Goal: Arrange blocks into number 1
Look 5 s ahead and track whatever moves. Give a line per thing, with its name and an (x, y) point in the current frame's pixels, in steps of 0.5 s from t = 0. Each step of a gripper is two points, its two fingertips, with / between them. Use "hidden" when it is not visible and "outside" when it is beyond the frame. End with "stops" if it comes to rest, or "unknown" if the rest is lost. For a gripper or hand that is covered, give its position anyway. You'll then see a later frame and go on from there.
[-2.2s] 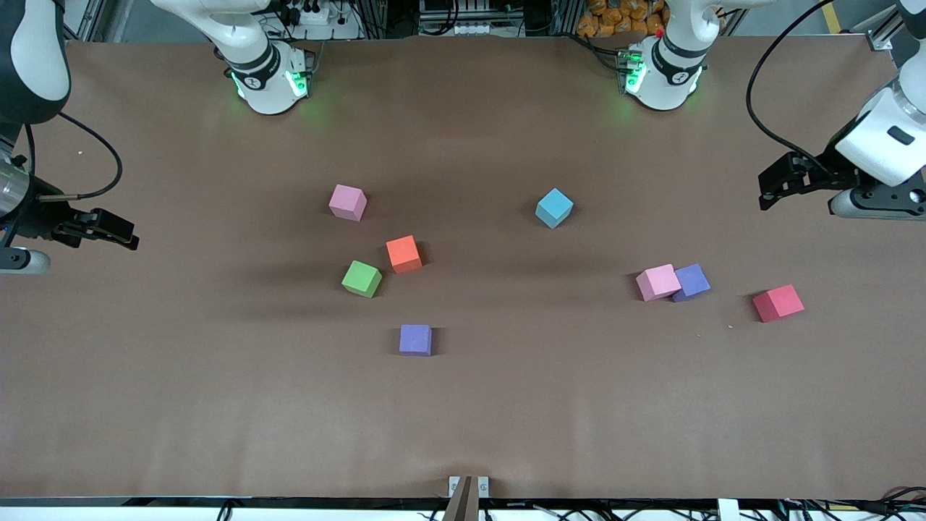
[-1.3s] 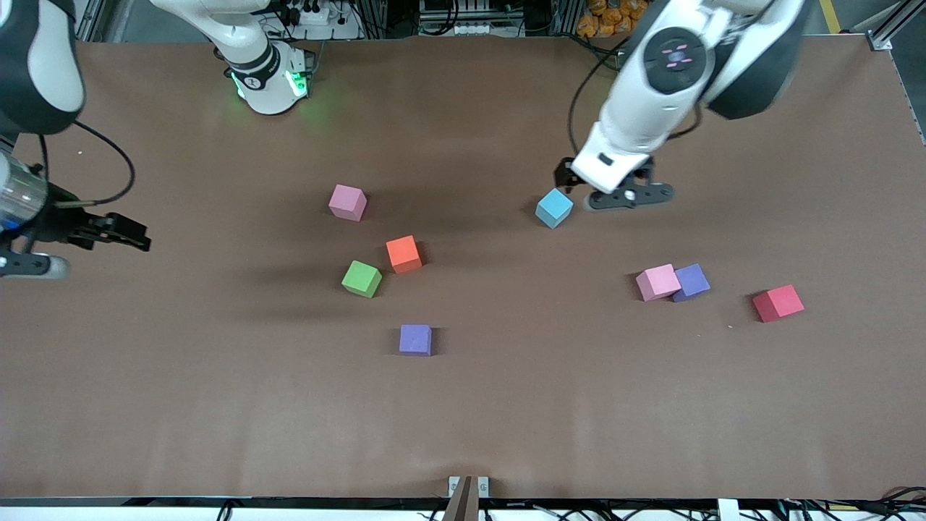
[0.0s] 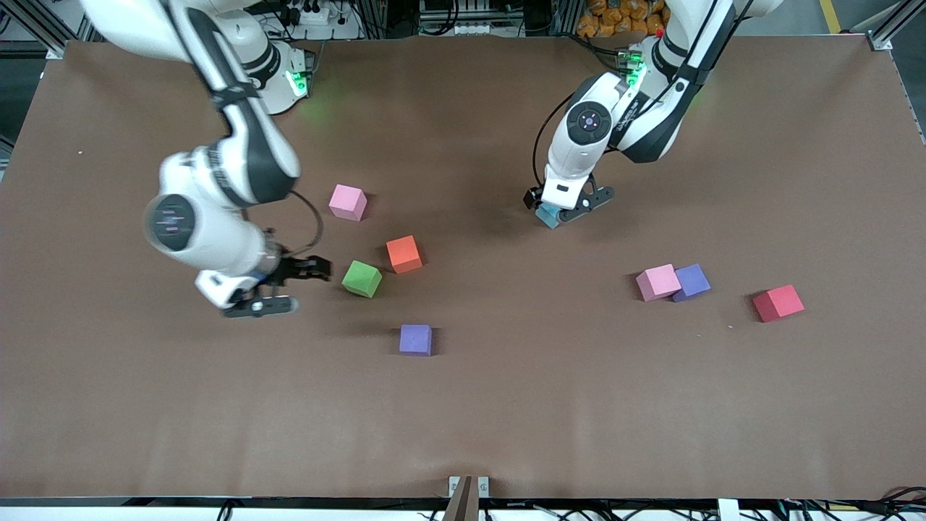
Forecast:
light blue block: (554, 208) (554, 208) (545, 208) (523, 195) (499, 180) (475, 165) stops
green block: (362, 279) (362, 279) (362, 279) (362, 279) (362, 279) (362, 279) (369, 267) (378, 250) (393, 234) (423, 215) (453, 197)
robot's left gripper: (536, 206)/(568, 189) (539, 218)/(569, 200) (536, 213)/(555, 203) (481, 170)/(502, 167) (461, 151)/(481, 152) (459, 156)/(478, 157) (455, 163)/(488, 162) (466, 181)/(507, 173) (544, 217)/(588, 212) (584, 236)/(628, 238) (616, 247)/(658, 248)
robot's right gripper: (287, 281)/(328, 277) (332, 266)/(369, 275) (334, 268)/(368, 280) (340, 270)/(373, 284) (346, 271)/(378, 284) (351, 274)/(373, 281) (349, 275)/(371, 282) (336, 259)/(360, 263) (403, 219)/(427, 220) (442, 197)/(466, 198) (463, 187)/(485, 188)

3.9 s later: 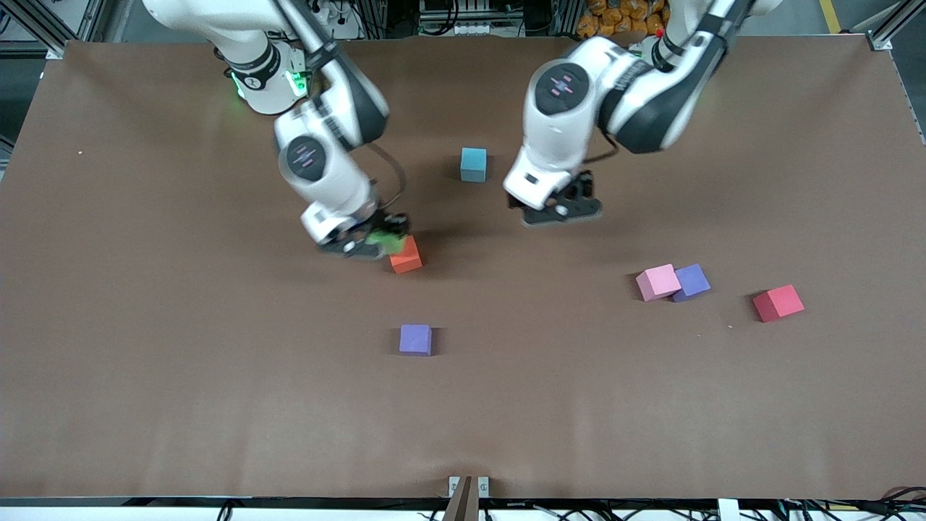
green block: (385, 239) (415, 220) (445, 202) (471, 184) stops
orange block: (404, 255) (404, 255) (404, 255) (404, 255) (404, 255) (404, 255) (404, 255) hidden hidden hidden (463, 220)
robot's left gripper: (524, 210)/(568, 203) (576, 230)/(620, 229) (607, 245)/(649, 247) (641, 247)/(683, 259) (664, 255)/(698, 285) (652, 266)/(679, 298) (645, 265)/(670, 297) (649, 265)/(671, 296) (656, 269)/(679, 300) (650, 275)/(669, 300) (642, 280)/(660, 297)
robot's right gripper: (374, 234)/(399, 236) (437, 194)/(460, 195) (460, 192)/(482, 192) (460, 182)/(483, 183) (457, 181)/(487, 182) (403, 223)/(442, 221) (381, 262)/(419, 255) (390, 266)/(427, 258) (394, 264)/(420, 258) (421, 246)/(445, 243) (452, 226)/(476, 224)

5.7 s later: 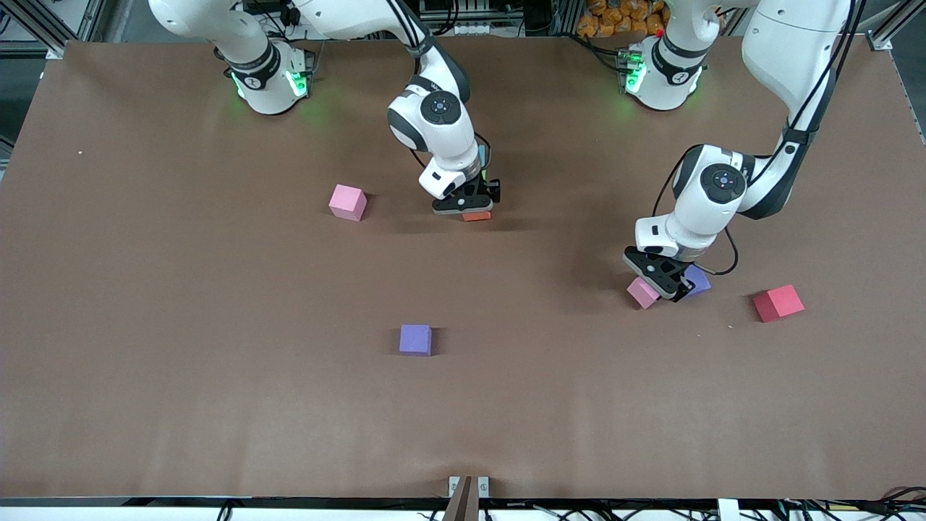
pink block: (645, 289) (633, 289) (574, 264) hidden hidden hidden hidden hidden hidden hidden (476, 232)
robot's left gripper: (640, 282)/(659, 298) (625, 281)/(645, 296) (565, 258)/(587, 268) (518, 231)/(543, 236) (492, 235)/(516, 237) (477, 237)/(500, 238) (474, 234)/(497, 235) (469, 232)/(493, 232) (462, 231)/(485, 231) (454, 232)/(490, 232) (479, 247)/(521, 245)
robot's right gripper: (464, 211)/(488, 209) (456, 213)/(492, 211) (394, 245)/(433, 244) (338, 279)/(378, 277) (353, 317)/(392, 316) (370, 332)/(409, 332) (386, 340)/(424, 339) (394, 343)/(432, 341) (398, 344)/(432, 342) (397, 351)/(420, 350) (397, 340)/(421, 338)

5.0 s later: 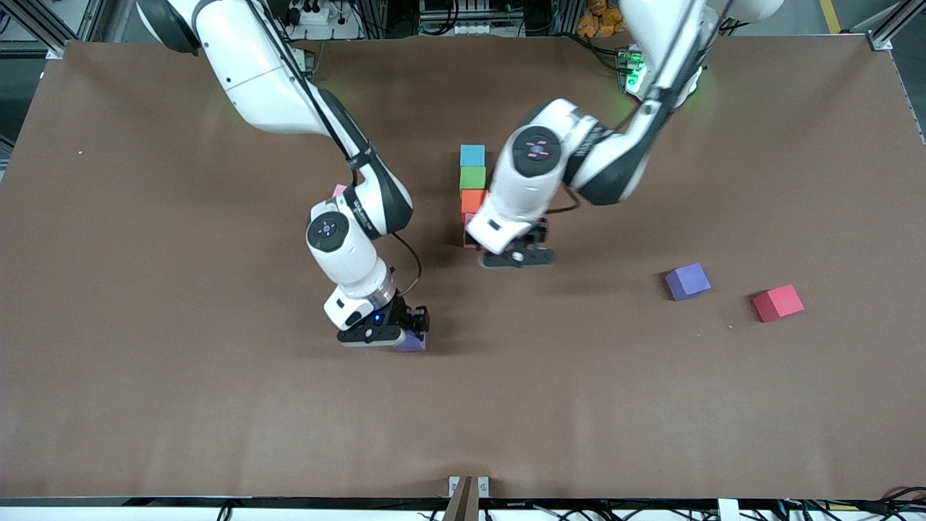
purple block: (409, 336) (457, 293) (474, 266) (473, 252) stops
robot's left gripper: (482, 248)/(524, 246) (576, 270)/(620, 278) (656, 262)/(702, 279) (707, 236)/(761, 257) (717, 227)/(773, 249) (732, 204)/(794, 224) (749, 175)/(813, 181) (752, 167)/(816, 172) (744, 187)/(805, 191) (752, 196)/(816, 199) (761, 200)/(824, 202)
robot's right gripper: (398, 339)/(421, 337) (446, 298)/(469, 295) (468, 268)/(491, 266) (461, 255)/(483, 253) (456, 253)/(487, 250) (412, 249)/(454, 248) (274, 260)/(324, 250) (115, 228)/(171, 228) (67, 210)/(127, 211) (55, 210)/(114, 213) (53, 211)/(112, 214)

